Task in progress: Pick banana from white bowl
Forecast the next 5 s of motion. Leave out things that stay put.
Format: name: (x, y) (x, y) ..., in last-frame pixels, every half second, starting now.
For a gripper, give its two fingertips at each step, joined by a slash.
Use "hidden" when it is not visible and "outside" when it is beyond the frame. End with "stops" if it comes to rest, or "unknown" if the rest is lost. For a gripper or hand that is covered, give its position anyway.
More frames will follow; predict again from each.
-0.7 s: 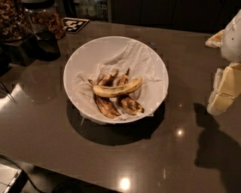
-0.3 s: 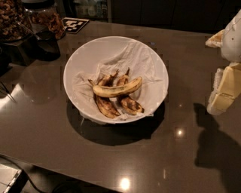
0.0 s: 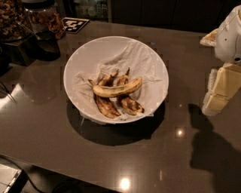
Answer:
robot gripper: (207, 113)/(201, 43) (190, 113)/(176, 41) (177, 112)/(161, 41) (162, 110)/(149, 42) (146, 107)/(138, 46) (135, 104)/(131, 52) (130, 105)/(126, 61) (127, 105)/(124, 69) (125, 101)/(123, 79) (124, 98)/(123, 85) (128, 99)/(127, 87)

